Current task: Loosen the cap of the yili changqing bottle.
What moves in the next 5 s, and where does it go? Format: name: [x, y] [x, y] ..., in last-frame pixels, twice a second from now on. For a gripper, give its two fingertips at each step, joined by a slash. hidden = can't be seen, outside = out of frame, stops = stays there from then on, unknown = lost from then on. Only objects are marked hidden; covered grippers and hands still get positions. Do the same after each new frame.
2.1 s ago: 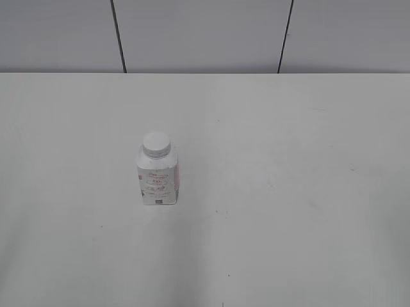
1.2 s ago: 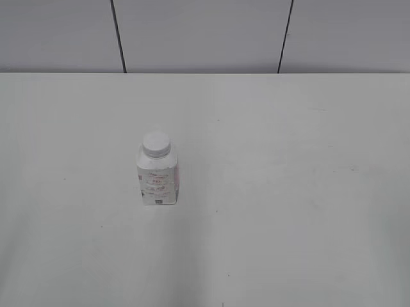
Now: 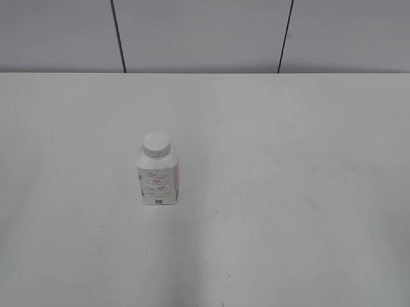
robot's left gripper: outside outside outside outside/[18, 83] [71, 125]/[93, 137] [95, 155]/[114, 175] [124, 153]/[138, 181] [153, 154]/[161, 182] [161, 163]/[169, 190] [162, 166]/[168, 186] [162, 166]/[168, 186]

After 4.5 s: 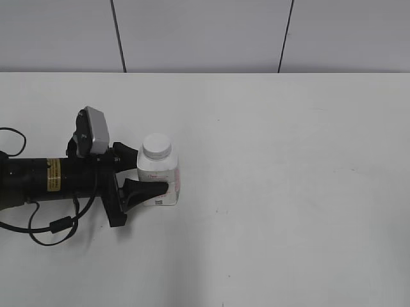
white yogurt bottle: [159, 176] [159, 177] [159, 178] [160, 181] [160, 181] [160, 181] [160, 181] [160, 181] [161, 183] [161, 185] [162, 188]
white bottle cap: [157, 145] [157, 146] [158, 147] [158, 150] [159, 150] [159, 150] [159, 150] [159, 150] [159, 152] [160, 155] [161, 157]
robot's left gripper: [162, 166]/[168, 186] [162, 166]/[168, 186] [163, 168]/[168, 188] [164, 171]/[169, 192] [164, 171]/[169, 192] [164, 171]/[169, 192] [164, 171]/[169, 192] [164, 171]/[169, 192] [164, 171]/[169, 192] [166, 177]/[169, 199] [166, 178]/[169, 200]
robot's right gripper: outside outside outside outside outside [378, 89]/[409, 90] [244, 98]/[273, 94] [152, 127]/[181, 118] [140, 146]/[175, 135] [141, 149]/[175, 137] [140, 156]/[174, 144]

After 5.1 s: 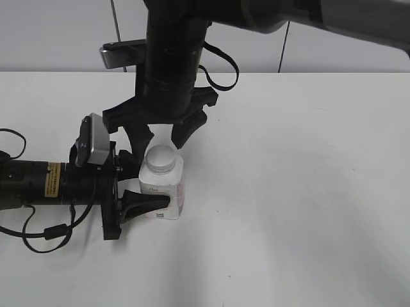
robot's right gripper: [140, 156]/[174, 144] [148, 168]/[179, 156] [150, 168]/[175, 158] [159, 174]/[162, 153] [162, 173]/[159, 151] [149, 165]/[156, 133] [141, 141]/[181, 130] [139, 140]/[181, 132] [140, 147]/[181, 139] [147, 168]/[183, 160] [152, 171]/[175, 159]

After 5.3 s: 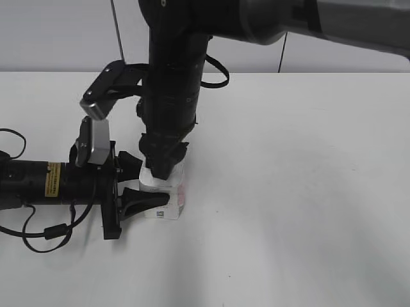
white bottle cap: [161, 158] [161, 158] [161, 158] [161, 158] [161, 158] [161, 158] [161, 158] [161, 157] [158, 154] [149, 132] [170, 78]
robot's right gripper: [161, 175]/[167, 154] [165, 175]/[163, 153] [150, 170]/[157, 139] [136, 143]/[171, 126] [143, 153]/[179, 146] [145, 163]/[179, 156] [149, 165]/[175, 158] [160, 172]/[165, 151] [166, 171]/[158, 150] [152, 151]/[140, 129] [174, 92]/[173, 67]

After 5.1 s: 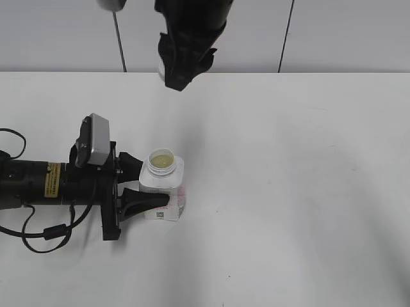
white bottle cap: [173, 70] [259, 57] [354, 52] [366, 131] [354, 172] [349, 177] [346, 182] stops
robot's left gripper: [167, 181]/[169, 200] [167, 181]/[169, 200] [167, 181]/[169, 200] [167, 181]/[169, 200] [167, 181]/[169, 200] [167, 181]/[169, 200] [167, 180]/[169, 200] [163, 171]/[167, 203] [134, 180]/[132, 212] [101, 136]/[108, 165] outside/[29, 115]
robot's right gripper: [178, 84]/[183, 60] [252, 34]/[272, 23] [342, 56]/[366, 53] [355, 137]/[377, 134] [344, 174]/[365, 173] [339, 176]/[360, 176] [333, 179]/[367, 178] [334, 174]/[367, 173] [334, 172]/[367, 171] [331, 158]/[364, 157] [329, 109]/[362, 108]

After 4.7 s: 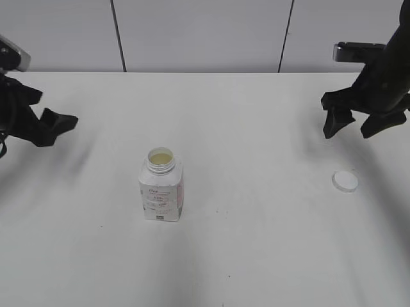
robot's left gripper: [51, 97]/[75, 116] outside outside outside outside outside stops
robot's right gripper: [329, 134]/[362, 134] [332, 89]/[365, 89] [345, 50]/[380, 49] outside outside outside outside outside outside outside outside

